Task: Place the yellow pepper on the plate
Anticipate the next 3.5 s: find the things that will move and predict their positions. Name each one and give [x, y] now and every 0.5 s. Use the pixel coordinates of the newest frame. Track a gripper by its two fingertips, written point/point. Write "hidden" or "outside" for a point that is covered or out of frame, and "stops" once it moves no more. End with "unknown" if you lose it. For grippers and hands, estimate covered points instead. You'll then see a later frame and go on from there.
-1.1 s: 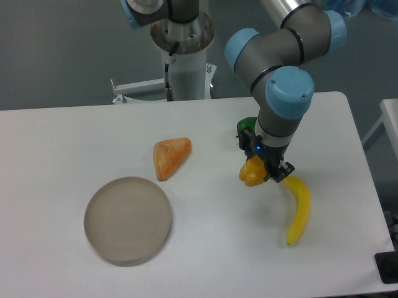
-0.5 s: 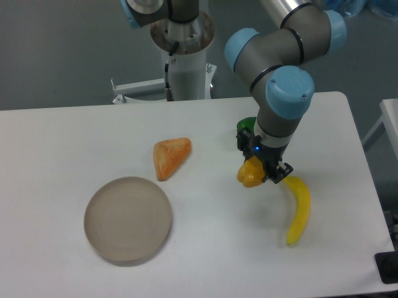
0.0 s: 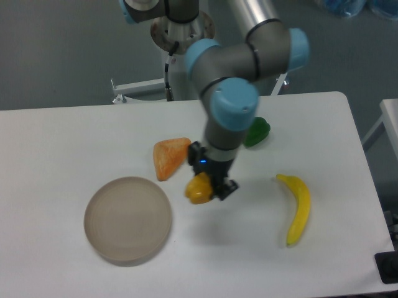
yellow pepper: [200, 188] [136, 199] [129, 202] [121, 205] [116, 207] stops
gripper: [211, 194]/[202, 185] [150, 202]/[143, 193] [128, 209]/[120, 198] [132, 219]/[114, 193] [162, 216]/[139, 191] [225, 207]/[198, 185] [250, 192]/[226, 167] [261, 182]/[237, 157]

